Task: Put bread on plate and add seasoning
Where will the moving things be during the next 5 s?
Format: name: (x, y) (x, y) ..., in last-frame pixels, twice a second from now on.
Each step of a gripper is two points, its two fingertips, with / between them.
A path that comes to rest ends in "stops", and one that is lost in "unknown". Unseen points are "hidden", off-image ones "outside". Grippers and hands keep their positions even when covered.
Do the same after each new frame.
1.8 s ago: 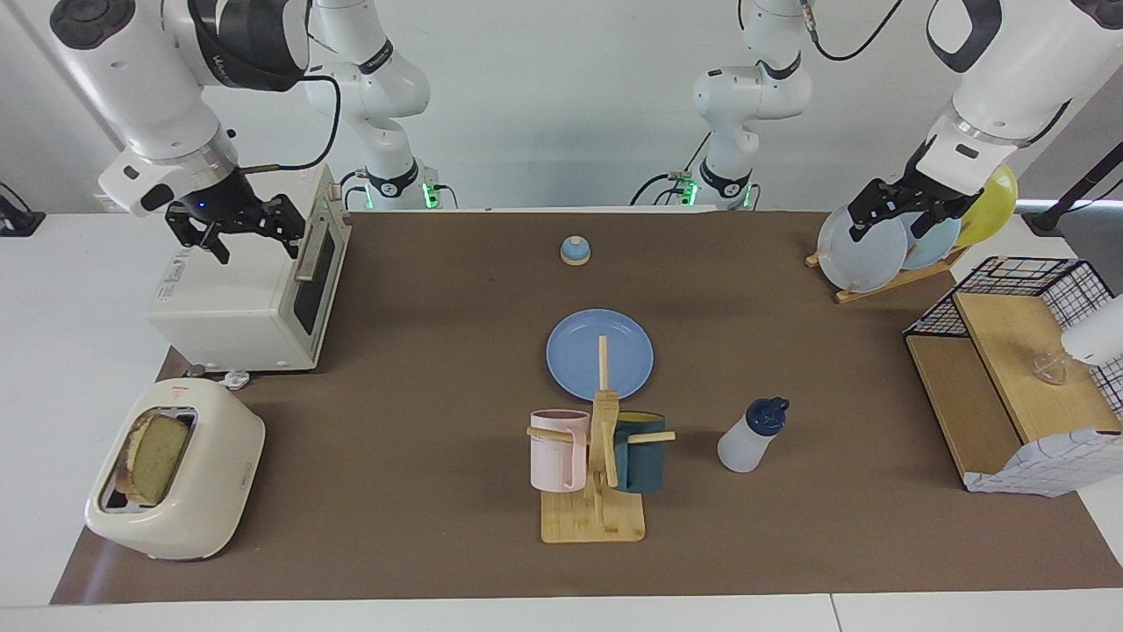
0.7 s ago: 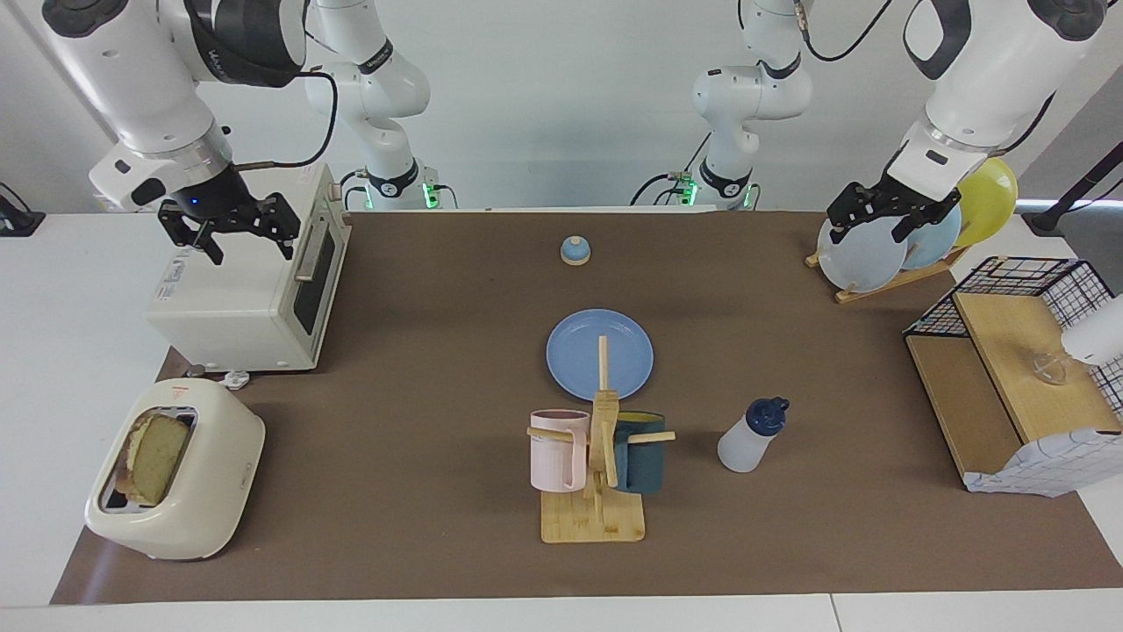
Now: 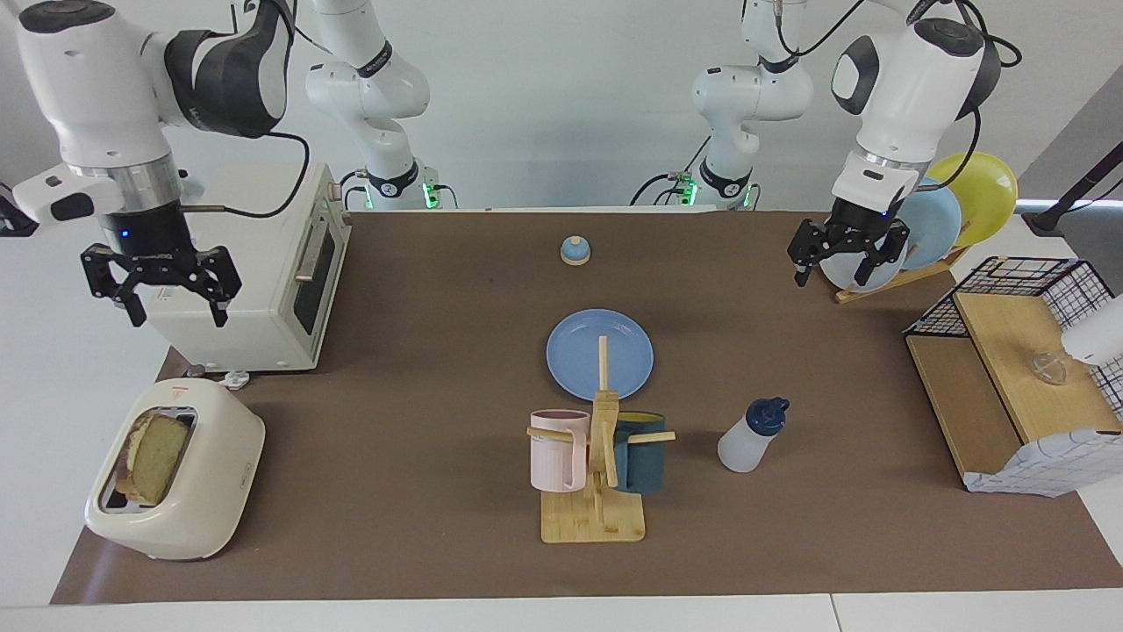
slice of bread: (153, 460) (153, 460) (153, 460) (153, 460) (148, 462) (126, 440) (192, 368) (339, 310) (465, 303) (552, 312) (600, 335)
robot's left gripper: (805, 282)/(860, 281) (758, 306)/(811, 308) (740, 326)/(791, 330) (719, 354)/(769, 360) (713, 371)/(762, 376) (712, 384)/(761, 389) (720, 407)/(769, 411) (723, 419)/(774, 422) (723, 434)/(775, 436) (725, 443)/(777, 445) (729, 448)/(782, 449)
robot's right gripper: (141, 324)/(218, 325) (110, 393)/(184, 396) (112, 419)/(167, 421) (115, 427)/(160, 428) (127, 430)/(138, 430) (104, 419)/(111, 419) (143, 324)/(149, 324) (314, 275)/(319, 274) (454, 265)/(458, 265) (556, 279)/(560, 278) (599, 306)/(603, 306)

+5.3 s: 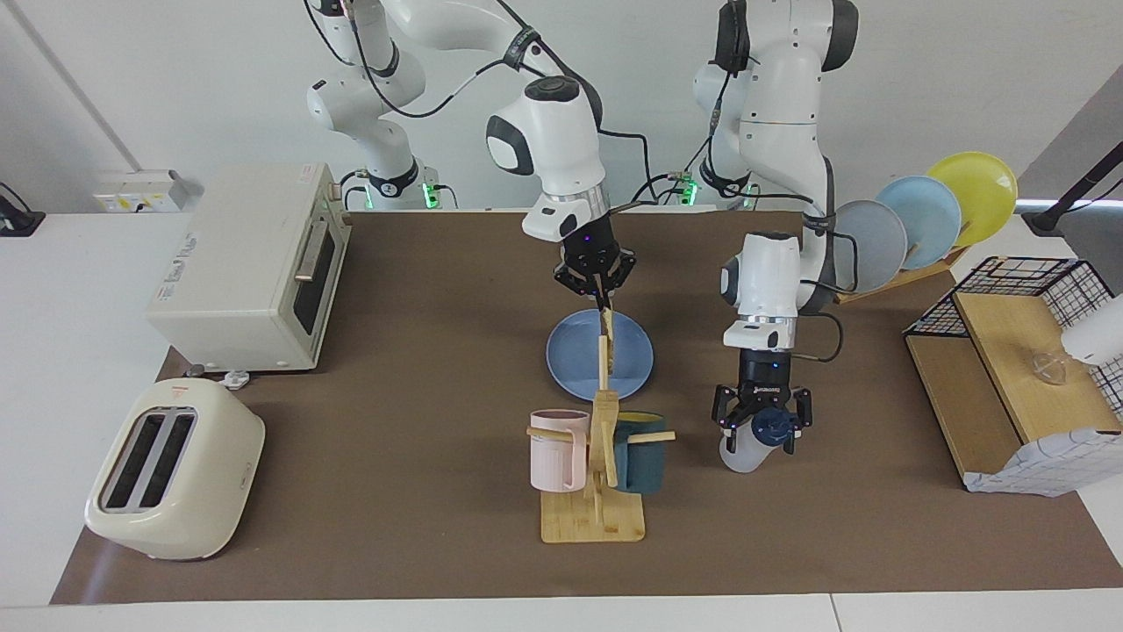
slice of bread: (607, 342) (605, 344) (593, 346) (578, 349) (568, 351) stops
seasoning bottle with blue cap: (755, 439) (755, 441) (757, 441) (765, 442) (779, 433) (786, 407) (793, 365) (793, 314) (772, 267) (753, 243) (737, 233)
robot's left gripper: (735, 452)/(788, 453) (734, 456)/(787, 457) (742, 463)/(771, 463) (748, 464)/(772, 464) (767, 457)/(790, 456) (770, 428)/(794, 429) (776, 389)/(803, 393) (775, 327)/(801, 337) (758, 274)/(778, 288) (743, 252)/(756, 268) (728, 239)/(739, 257)
robot's right gripper: (604, 311)/(607, 310) (597, 318)/(601, 317) (569, 324)/(572, 323) (550, 332)/(554, 331) (536, 337)/(539, 337) (535, 333)/(538, 333) (523, 331)/(556, 329) (497, 326)/(548, 327) (371, 325)/(429, 327) (420, 260)/(478, 255) (528, 226)/(582, 214)

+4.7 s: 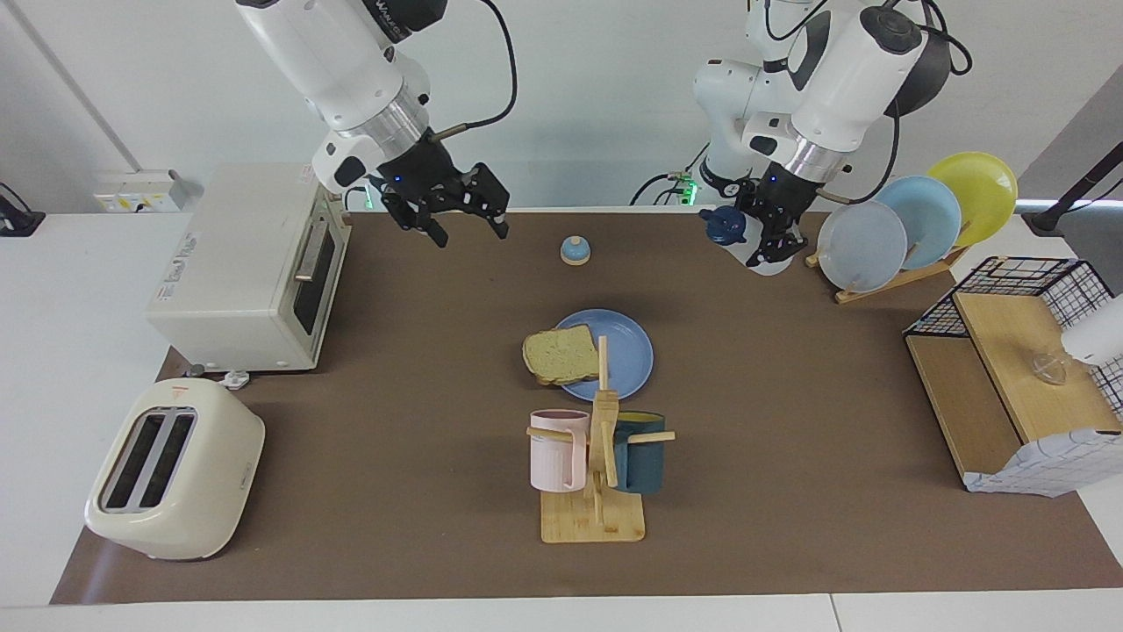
seasoning bottle with blue cap: (747, 239) (732, 230) (727, 228) (724, 226) (723, 225) (722, 225) (721, 225) stops
robot's left gripper: (741, 248)/(754, 265) (722, 236)/(732, 254) (716, 233)/(726, 251) (714, 232)/(723, 250) (712, 231)/(721, 249) stops
robot's right gripper: (446, 245)/(502, 237) (571, 213)/(622, 201) (640, 188)/(676, 176) (654, 195)/(687, 184) (663, 201)/(692, 191) (665, 200)/(691, 191) (671, 198)/(686, 193) (676, 196)/(682, 194) (670, 201)/(672, 200) (651, 229)/(665, 226) (563, 254)/(620, 243)

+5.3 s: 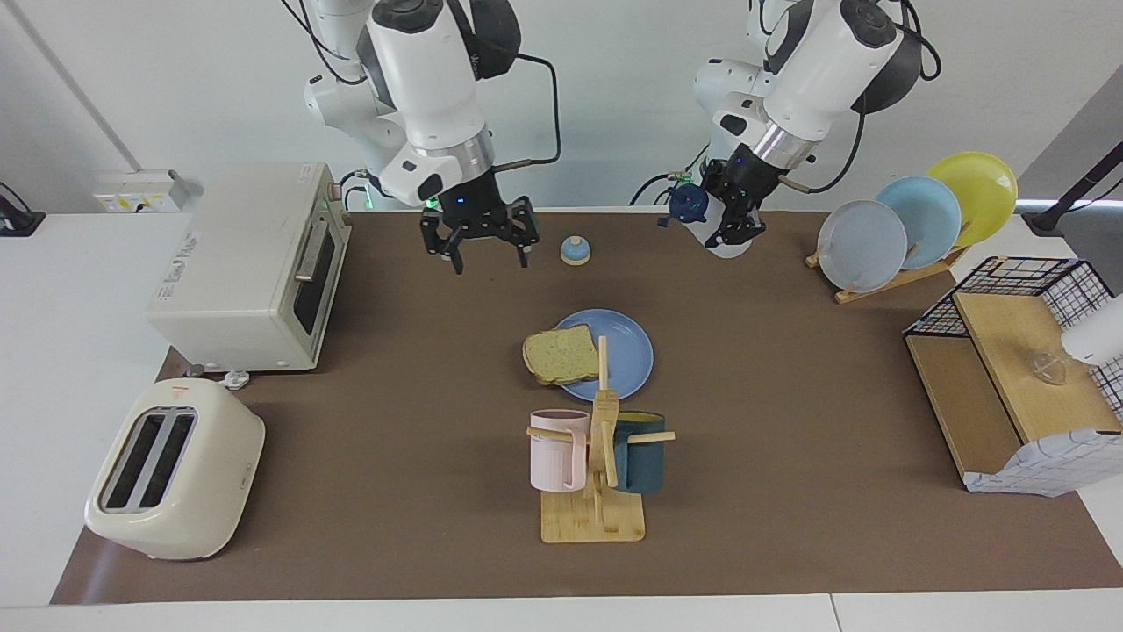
seasoning bottle with blue cap: (712, 219) (698, 221) (686, 228) (666, 242) (639, 258) (635, 266) (637, 274) (642, 274) (653, 278) (666, 285) (678, 292)
robot's left gripper: (702, 227)/(712, 245) (694, 230)/(703, 246) (689, 237)/(697, 251) (674, 250)/(680, 263) (650, 267)/(654, 279) (656, 271)/(658, 283) (656, 280)/(655, 291) (664, 277)/(663, 288) (673, 282)/(671, 293) (686, 286)/(684, 297) (705, 296)/(703, 307)
robot's right gripper: (467, 271)/(527, 265) (316, 238)/(376, 238) (265, 234)/(328, 236) (265, 239)/(329, 241) (262, 245)/(325, 248) (259, 243)/(322, 246) stops

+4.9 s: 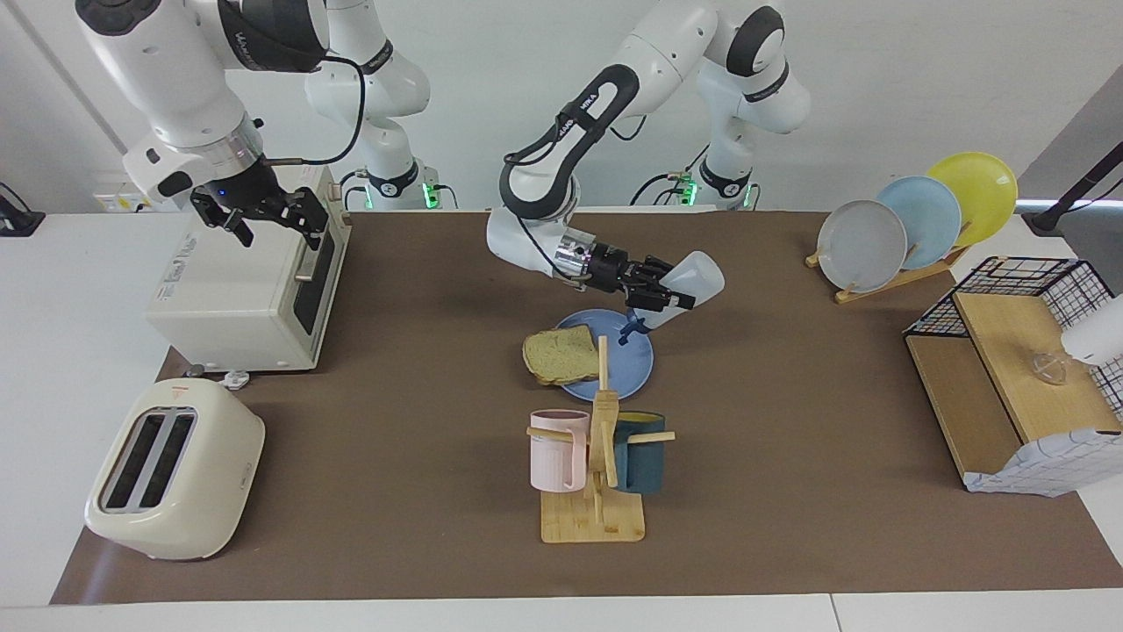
seasoning bottle with blue cap: (677, 291) (673, 292) (627, 286) (646, 303) (685, 330) (628, 301) (637, 301) (692, 328) (700, 311) (727, 275) (762, 281)
robot's left gripper: (701, 294)/(698, 305) (696, 295)/(693, 305) (645, 291)/(638, 300) (673, 311)/(668, 321) (714, 336)/(712, 348) (645, 305)/(638, 314) (661, 307)/(656, 318) (715, 332)/(714, 344) (721, 314)/(725, 325) (745, 281)/(757, 289) (767, 290)/(789, 295)

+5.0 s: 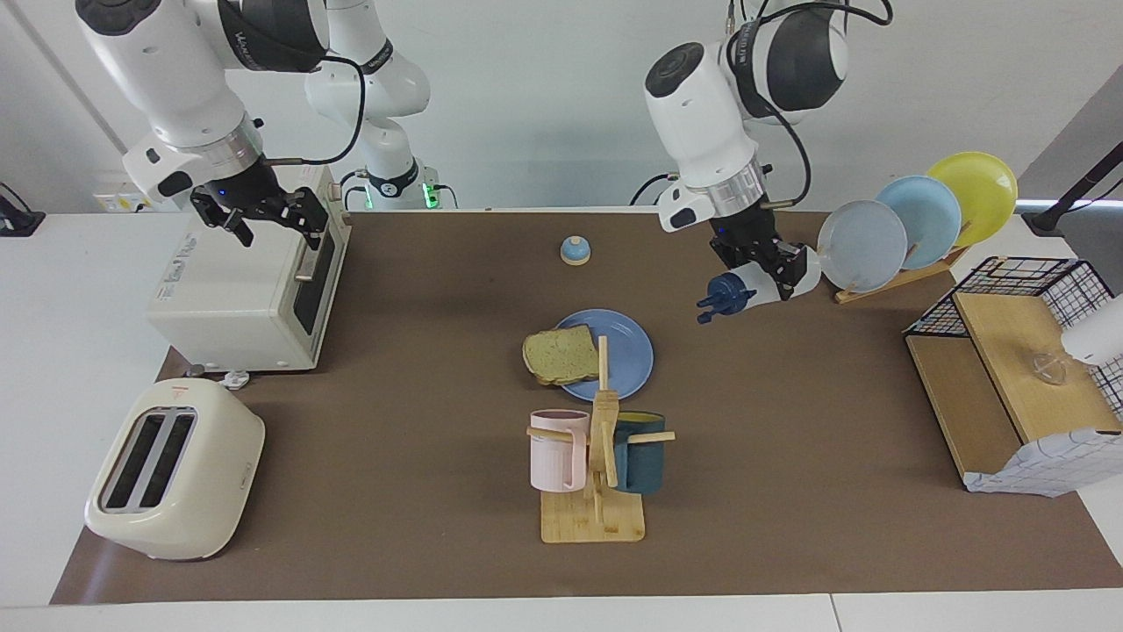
seasoning bottle with blue cap: (763, 281) (788, 305) (810, 337) (817, 353) (807, 367) (792, 385) (775, 396) (753, 407) (748, 407) stops
robot's left gripper: (768, 290)/(791, 296) (785, 319)/(813, 325) (797, 355)/(827, 360) (804, 374)/(831, 375) (794, 388)/(820, 390) (778, 410)/(801, 412) (764, 418)/(786, 420) (739, 426)/(760, 429) (733, 426)/(755, 429) (726, 421)/(763, 427) (719, 413)/(768, 421)

